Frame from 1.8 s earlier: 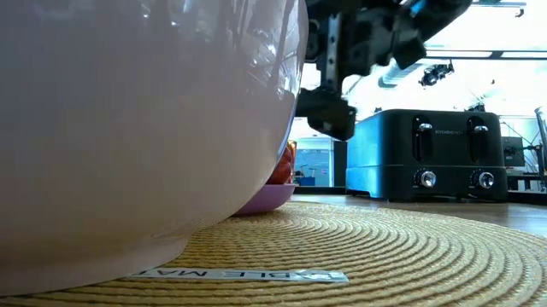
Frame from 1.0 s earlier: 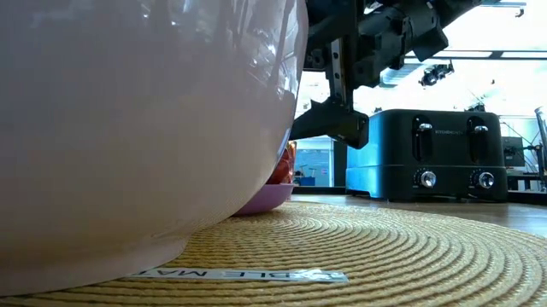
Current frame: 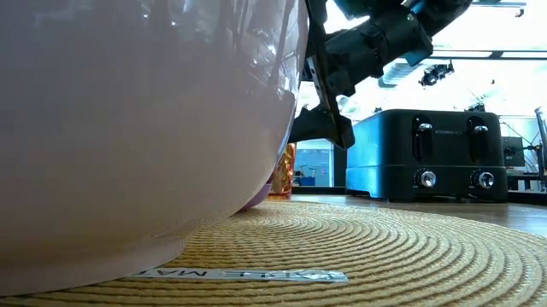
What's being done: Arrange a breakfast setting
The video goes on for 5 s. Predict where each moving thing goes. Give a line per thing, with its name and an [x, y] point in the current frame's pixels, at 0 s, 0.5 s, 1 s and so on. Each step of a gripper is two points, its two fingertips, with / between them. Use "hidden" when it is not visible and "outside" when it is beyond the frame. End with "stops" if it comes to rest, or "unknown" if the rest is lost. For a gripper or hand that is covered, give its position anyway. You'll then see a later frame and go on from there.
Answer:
robot's left gripper: [182, 18]/[179, 6] [182, 18]/[179, 6] [182, 18]/[179, 6] [182, 18]/[179, 6] [183, 18]/[179, 8] [197, 28]/[195, 20] [200, 38]/[199, 33] [200, 39]/[199, 33] [198, 46]/[197, 40] stops
robot's right gripper: [245, 91]/[267, 141] [246, 102]/[271, 148] [244, 84]/[267, 138] [241, 75]/[259, 130] [251, 51]/[249, 95] [255, 56]/[252, 87] [254, 65]/[256, 95] [247, 63]/[249, 82] [261, 78]/[263, 84] [259, 109]/[262, 113] [259, 122]/[261, 125]

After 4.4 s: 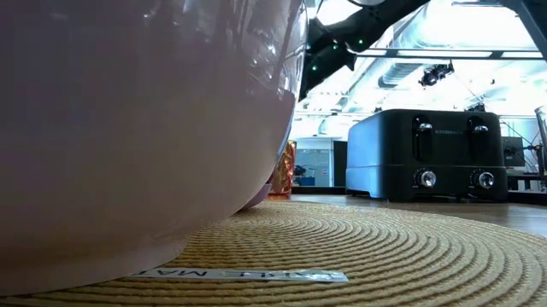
robot's right gripper: [260, 104]/[263, 109] [258, 121]/[261, 125] [261, 125]/[263, 128] [262, 129]/[264, 130] [263, 130]/[264, 130] [264, 131]/[264, 131] [267, 124]/[267, 124] [272, 104]/[272, 104] [279, 85]/[279, 85] [292, 63]/[292, 63] [292, 56]/[292, 56]

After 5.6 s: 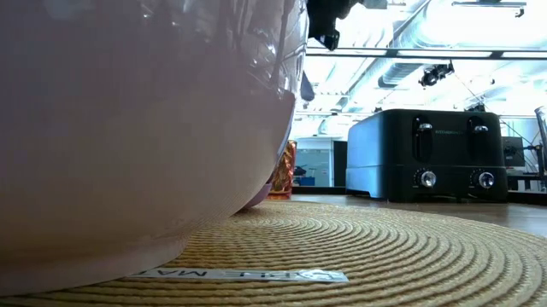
spoon with lavender handle: [297, 75] [320, 90] [347, 107] [380, 113] [409, 135] [490, 220] [505, 236] stops
robot's right gripper: [293, 38]/[293, 38] [307, 55]/[307, 55] [328, 57]/[328, 57] [351, 28]/[351, 28] [373, 46]/[373, 46] [367, 81]/[367, 81] [393, 86]/[393, 86] [447, 84]/[447, 84] [479, 84]/[479, 84] [483, 119]/[483, 119] [479, 115]/[479, 115]

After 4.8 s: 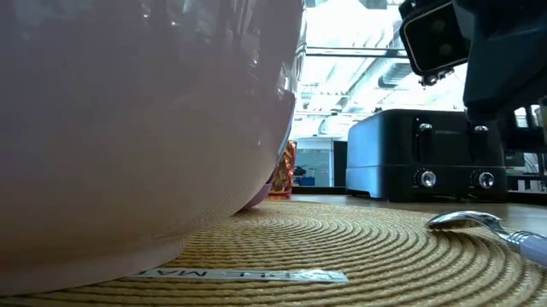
robot's right gripper: [485, 114]/[485, 114] [476, 140]/[476, 141] [505, 163]/[505, 163] [495, 154]/[495, 154] [526, 135]/outside [525, 177]/outside [519, 206]/outside [500, 252]/outside outside outside [541, 279]/[545, 281]

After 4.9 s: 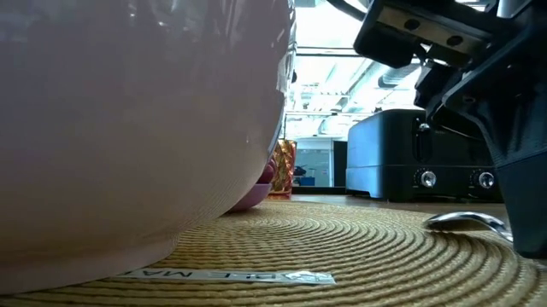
spoon with lavender handle: [505, 236] [491, 241] [481, 233] [479, 225] [479, 195] [472, 150] [472, 140] [455, 165] [414, 207] [389, 234] [390, 238]
shallow purple bowl: [219, 198] [206, 197] stops
robot's right gripper: outside [505, 250]/[508, 251] [490, 238]/[493, 240] [442, 216]/[444, 217] [447, 186]/[449, 187] [436, 124]/[438, 125] [459, 141]/[461, 142] [401, 159]/[403, 159] [361, 195]/[363, 195] [361, 208]/[363, 208] [358, 215]/[370, 219]

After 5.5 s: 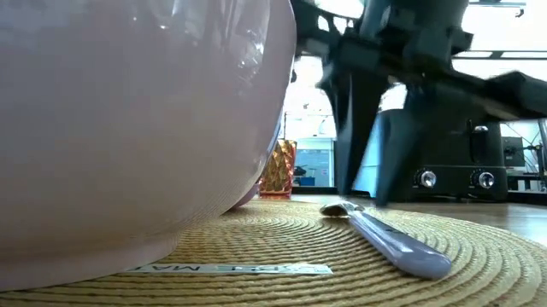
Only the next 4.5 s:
robot's left gripper: [192, 48]/[191, 40] [192, 48]/[191, 40] [192, 48]/[191, 40] [192, 48]/[191, 40] [192, 48]/[191, 39] [192, 48]/[191, 39] [192, 48]/[191, 40] [192, 48]/[191, 40] [182, 21]/[180, 12] [141, 12]/[134, 1]
robot's right gripper: [354, 202]/[379, 209] [315, 79]/[327, 86] [299, 32]/[303, 39] [369, 31]/[367, 40] [428, 47]/[421, 56] [457, 39]/[447, 47] [456, 60]/[446, 67] stops

